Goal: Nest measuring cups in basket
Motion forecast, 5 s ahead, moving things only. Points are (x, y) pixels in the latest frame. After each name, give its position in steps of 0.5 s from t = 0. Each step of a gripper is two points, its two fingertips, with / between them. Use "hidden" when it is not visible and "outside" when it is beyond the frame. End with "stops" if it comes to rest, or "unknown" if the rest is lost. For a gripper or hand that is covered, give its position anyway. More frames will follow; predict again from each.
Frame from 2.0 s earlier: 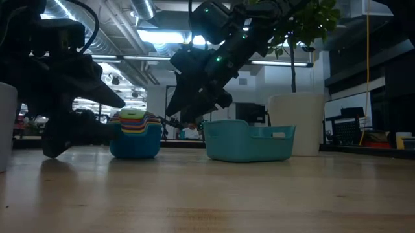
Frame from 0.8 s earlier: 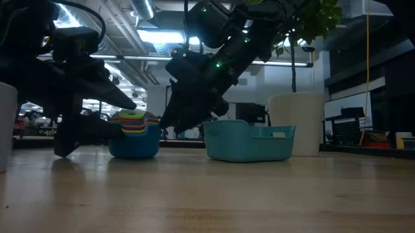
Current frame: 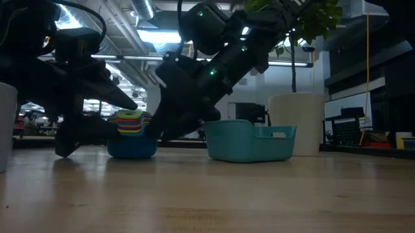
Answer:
stack of colorful measuring cups: (132, 135) (128, 133) (125, 132) (126, 133) (135, 124) (148, 95) (188, 72) (217, 69) (228, 95) (232, 106) (229, 107)
robot's left gripper: (130, 135)/(136, 109) (134, 135)/(140, 110) (134, 134)/(141, 110) (134, 133)/(140, 112) (135, 128)/(138, 117) (144, 91)/(144, 79) (197, 26)/(195, 11) (214, 59)/(213, 46) (233, 78)/(233, 66) (226, 97)/(227, 85) (220, 97)/(220, 86)
robot's right gripper: (148, 135)/(164, 140) (139, 127)/(155, 133) (135, 121)/(151, 129) (142, 119)/(156, 126) (171, 106)/(181, 111) (205, 58)/(206, 70) (238, 56)/(234, 65) (258, 45)/(254, 51) (252, 48)/(248, 53) (233, 70)/(232, 71) (233, 80)/(231, 79)

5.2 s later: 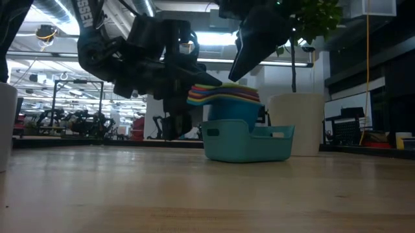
stack of colorful measuring cups: (228, 107) (224, 114) (222, 116) (221, 116) (221, 116) (223, 117) (225, 118) (224, 118) (222, 119) (219, 121) (217, 122)
teal plastic basket: (247, 142) (243, 142) stops
robot's left gripper: (218, 97)/(219, 86) (214, 101)/(214, 90) (208, 109)/(210, 96) (207, 111)/(209, 94) (205, 112)/(208, 90) (212, 117)/(216, 96) (212, 117)/(216, 97) (213, 117)/(217, 97) (207, 116)/(213, 90) (202, 125)/(212, 81) (195, 127)/(203, 83)

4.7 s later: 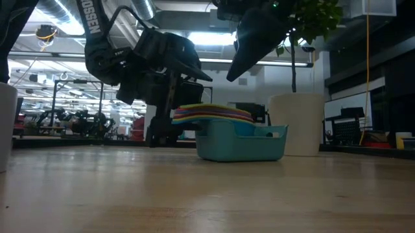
robot's left gripper: (199, 126)/(209, 80) (192, 130)/(200, 87) (191, 127)/(193, 89) (196, 120)/(198, 88) (198, 134)/(210, 114) (209, 71)/(211, 53) outside (107, 19)/outside (111, 43)/(95, 26) (115, 57)/(100, 42) (115, 59)/(101, 43)
robot's right gripper: (230, 80)/(229, 79) (230, 80)/(229, 79) (226, 78)/(227, 78) (226, 78)/(227, 78) (226, 78)/(227, 78) (226, 78)/(226, 78) (225, 77)/(225, 77) outside/(220, 12) outside outside outside

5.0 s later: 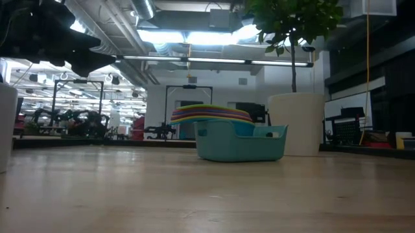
robot's left gripper: (115, 59)/(101, 43) (115, 60)/(101, 44) (115, 60)/(101, 44) (115, 60)/(101, 44) (115, 60)/(101, 45) (115, 72)/(101, 58) stops
robot's right gripper: outside outside outside/(343, 3) (348, 13)/(328, 32) (341, 52)/(323, 59) stops

